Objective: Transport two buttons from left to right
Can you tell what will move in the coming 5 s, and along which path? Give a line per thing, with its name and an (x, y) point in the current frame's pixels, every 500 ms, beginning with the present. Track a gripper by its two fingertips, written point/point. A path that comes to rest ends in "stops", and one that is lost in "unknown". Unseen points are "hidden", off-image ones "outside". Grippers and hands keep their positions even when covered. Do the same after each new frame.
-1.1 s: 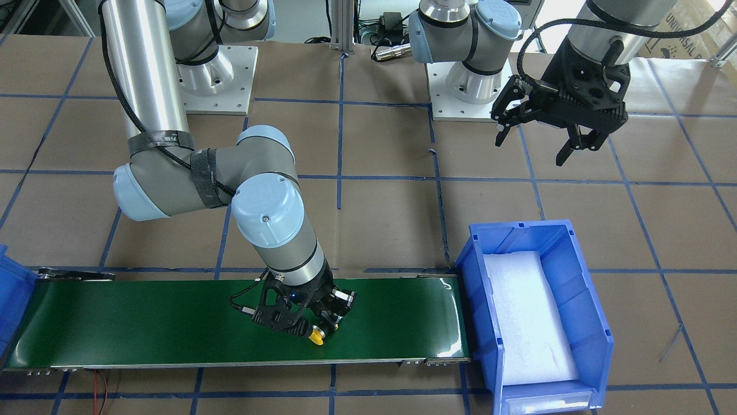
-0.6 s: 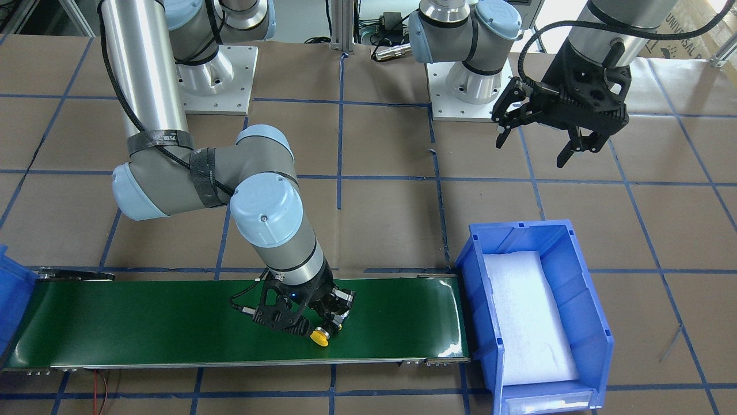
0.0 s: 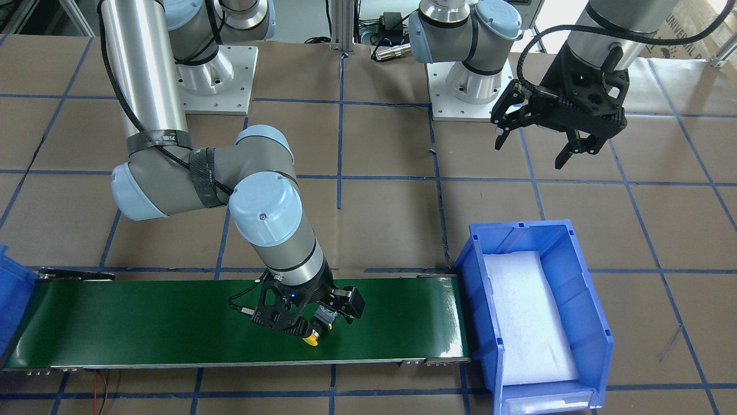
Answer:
yellow-capped push button: (314, 334) (308, 336) (311, 338) (286, 345) hidden hidden hidden hidden hidden hidden hidden
robot's right gripper: (348, 317)/(308, 306) (345, 320)/(303, 308) (338, 318)/(317, 313) (324, 321)/(305, 317) (223, 327)/(200, 329) (61, 304)/(38, 307) outside outside outside outside outside

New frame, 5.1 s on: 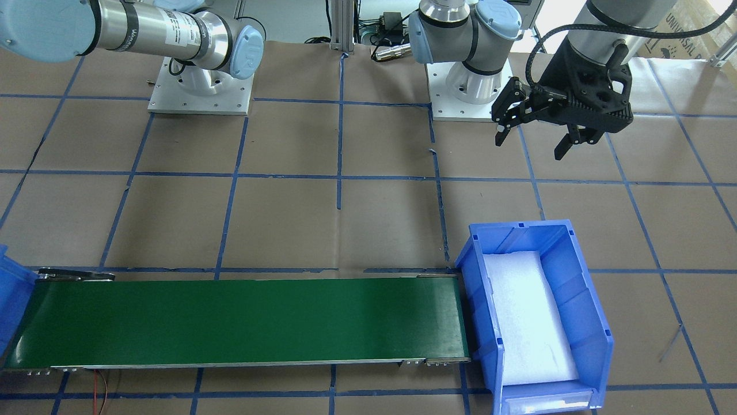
robot's left gripper: (552, 157)/(498, 144) (552, 158)/(498, 145) (552, 158)/(498, 146) (552, 158)/(498, 146) (551, 158)/(498, 146) (551, 158)/(498, 145) (550, 156)/(497, 143) (548, 145)/(495, 134) (547, 143)/(495, 133) (547, 145)/(494, 135) (547, 139)/(493, 135)
robot's right gripper: outside outside outside outside outside outside (87, 272)/(8, 297) (183, 179)/(124, 197) (188, 153)/(130, 162) (172, 143)/(108, 152) (174, 140)/(108, 147)

